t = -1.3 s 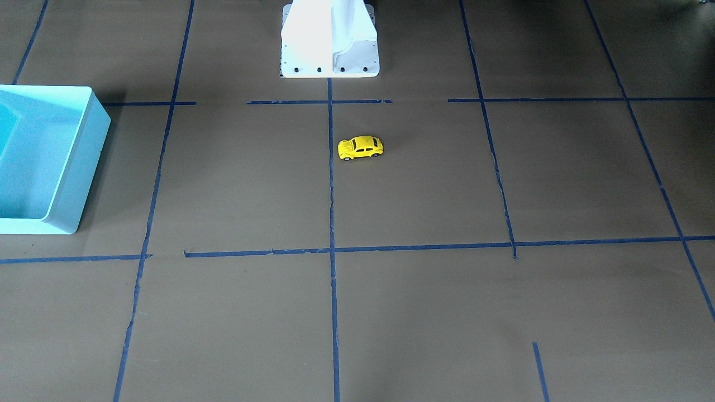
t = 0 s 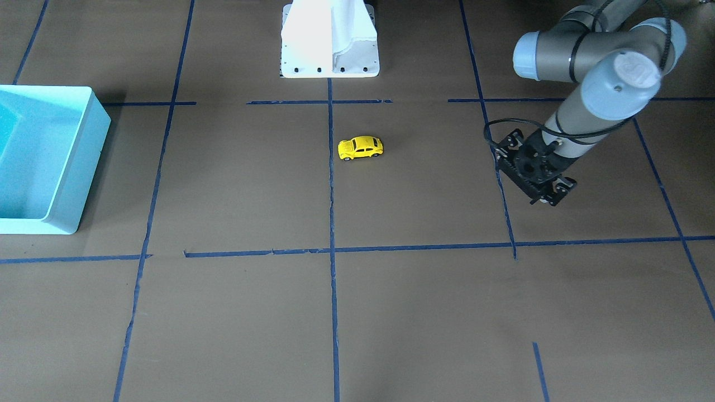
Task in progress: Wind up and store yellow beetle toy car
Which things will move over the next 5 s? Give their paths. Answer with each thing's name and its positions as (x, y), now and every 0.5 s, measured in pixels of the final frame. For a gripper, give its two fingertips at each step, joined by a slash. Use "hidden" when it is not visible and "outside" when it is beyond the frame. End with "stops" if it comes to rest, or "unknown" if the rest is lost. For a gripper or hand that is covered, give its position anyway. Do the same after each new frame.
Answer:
yellow beetle toy car: (361, 147) (361, 147) (361, 147) (361, 147) (361, 147) (361, 147) (361, 147) (361, 147) (360, 147) (353, 154) (344, 166)
robot's left gripper: (533, 200)/(501, 170) (448, 197)/(425, 163) (369, 167)/(355, 131) (349, 155)/(338, 120) (352, 159)/(345, 127) (353, 161)/(348, 130) (351, 160)/(346, 129) (350, 163)/(345, 132) (350, 160)/(346, 140) (340, 161)/(339, 143) (329, 178)/(328, 160)

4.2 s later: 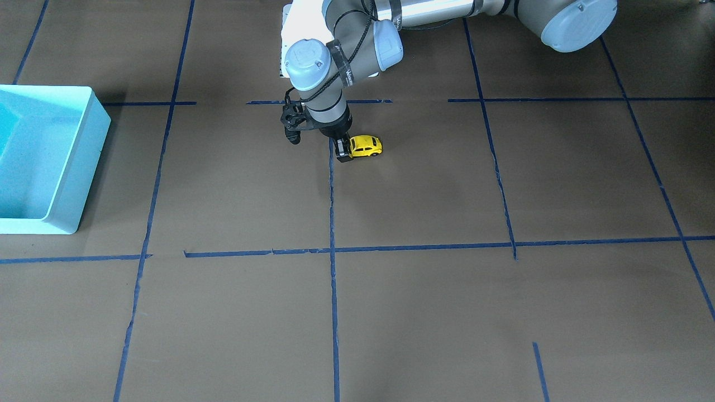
yellow beetle toy car: (360, 146) (350, 158) (341, 167) (332, 170) (323, 173) (321, 177) (323, 180) (328, 179) (332, 179) (344, 177) (355, 175)
robot's left gripper: (348, 158)/(345, 141) (337, 164)/(336, 147) (324, 183)/(323, 165) (310, 182)/(310, 163) (306, 182)/(306, 163) (309, 188)/(309, 169) (309, 189)/(309, 171) (313, 190)/(314, 172) (318, 189)/(318, 171) (329, 186)/(329, 168) (342, 185)/(342, 166)

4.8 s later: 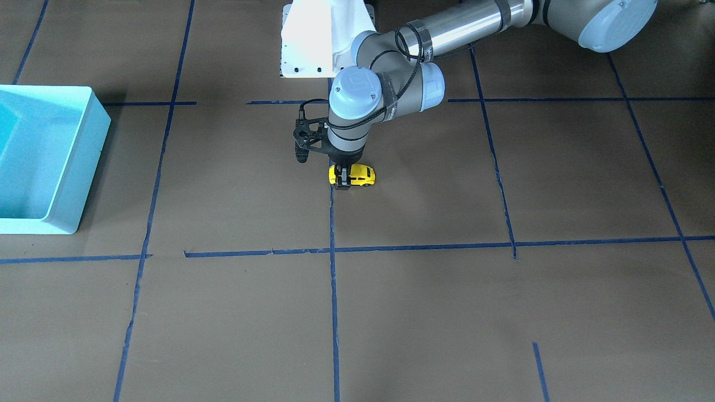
yellow beetle toy car: (352, 175) (362, 175) (371, 175) (379, 174) (371, 174) (306, 175) (212, 177) (118, 179) stops
robot's left gripper: (338, 185)/(338, 167) (349, 185)/(348, 167) (358, 185)/(358, 167) (365, 184)/(364, 166) (365, 184)/(365, 164) (367, 190)/(366, 157) (384, 191)/(379, 158) (417, 205)/(408, 171) (465, 223)/(449, 189) (551, 232)/(524, 199) (675, 210)/(634, 185)

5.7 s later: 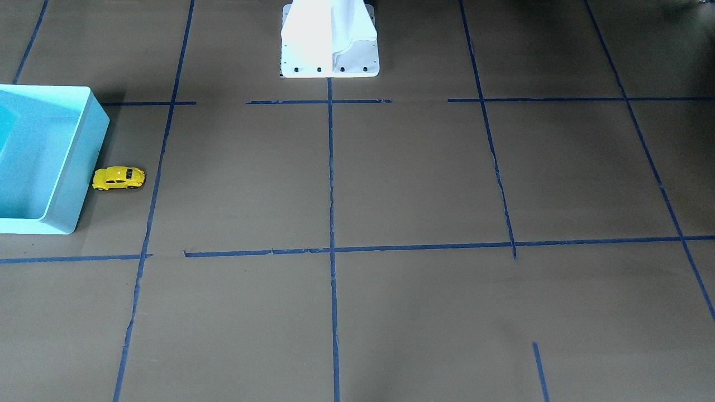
robot's right gripper: outside outside outside outside outside outside outside outside (84, 131)/(50, 166) (109, 136)/(88, 171) (121, 150)/(106, 184)

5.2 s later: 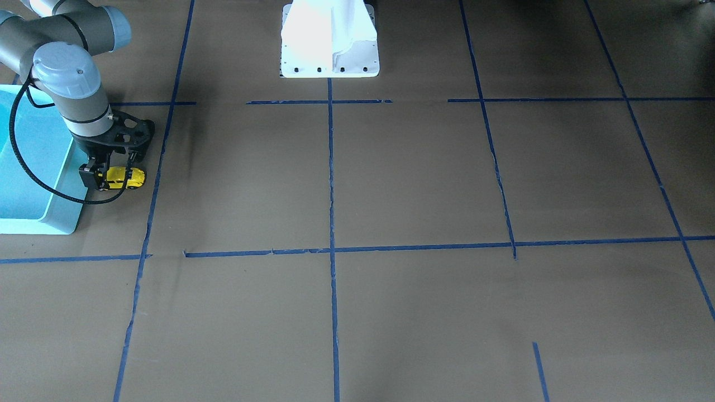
yellow beetle toy car: (118, 179) (118, 179) (120, 178) (120, 172) (99, 154) (39, 135) (32, 145) (24, 154) (21, 162) (27, 166) (33, 170)
robot's right gripper: (123, 156)/(108, 189) (124, 161)/(110, 193) (123, 165)/(111, 192) (124, 168)/(117, 184) (107, 142)/(98, 158) (39, 127)/(30, 144) (16, 134)/(8, 151) (15, 147)/(7, 165) (20, 161)/(11, 177) (27, 165)/(18, 181) (30, 164)/(22, 181)

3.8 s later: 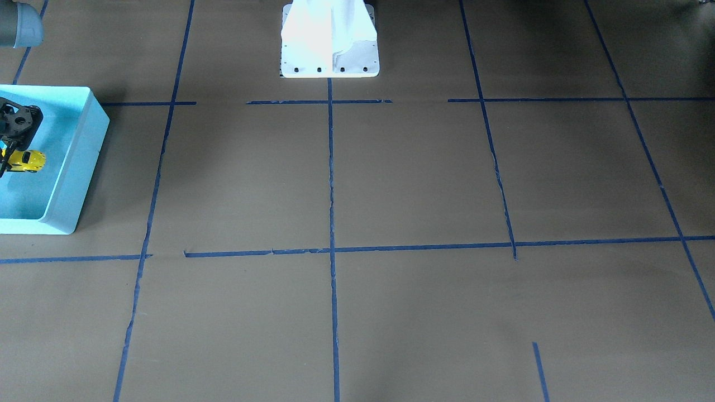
yellow beetle toy car: (19, 161) (25, 165) (31, 168) (35, 171) stops
robot's right gripper: (17, 155)/(9, 172) (25, 165)/(16, 181) (29, 164)/(21, 181) (32, 161)/(22, 182) (36, 145)/(23, 172) outside outside outside outside outside outside

